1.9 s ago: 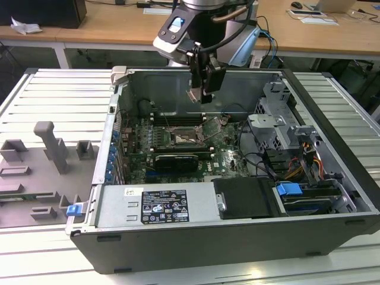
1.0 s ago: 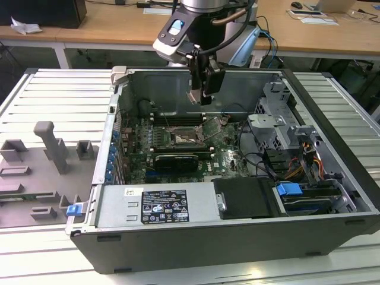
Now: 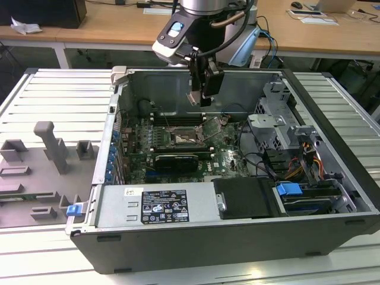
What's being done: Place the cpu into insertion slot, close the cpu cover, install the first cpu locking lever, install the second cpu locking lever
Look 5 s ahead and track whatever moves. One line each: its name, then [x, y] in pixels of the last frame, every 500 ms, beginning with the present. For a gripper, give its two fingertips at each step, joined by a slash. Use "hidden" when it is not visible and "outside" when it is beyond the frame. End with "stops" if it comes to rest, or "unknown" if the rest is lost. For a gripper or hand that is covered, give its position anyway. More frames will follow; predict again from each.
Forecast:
silver CPU chip: [198, 98] [198, 99] [198, 99] [198, 100] [198, 100] [198, 101] [198, 102] [198, 104] [198, 105] stops
gripper: [204, 106]/[197, 94] [204, 107]/[197, 94] [204, 107]/[197, 94] [204, 108]/[197, 95] [204, 109]/[197, 96] [203, 110]/[197, 97] [203, 112]/[198, 99] [203, 113]/[198, 100] stops

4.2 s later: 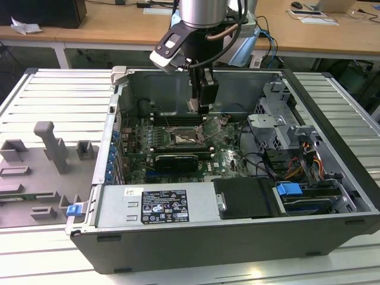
silver CPU chip: [198, 105] [198, 106] [197, 107] [197, 108] [197, 110] [197, 111] [197, 113] [196, 114] [196, 115] stops
gripper: [202, 114]/[197, 101] [202, 115]/[197, 102] [202, 116]/[197, 103] [202, 117]/[197, 104] [201, 119]/[197, 106] [200, 120]/[197, 107] [200, 121]/[196, 108] [200, 123]/[196, 110] [199, 124]/[196, 111] stops

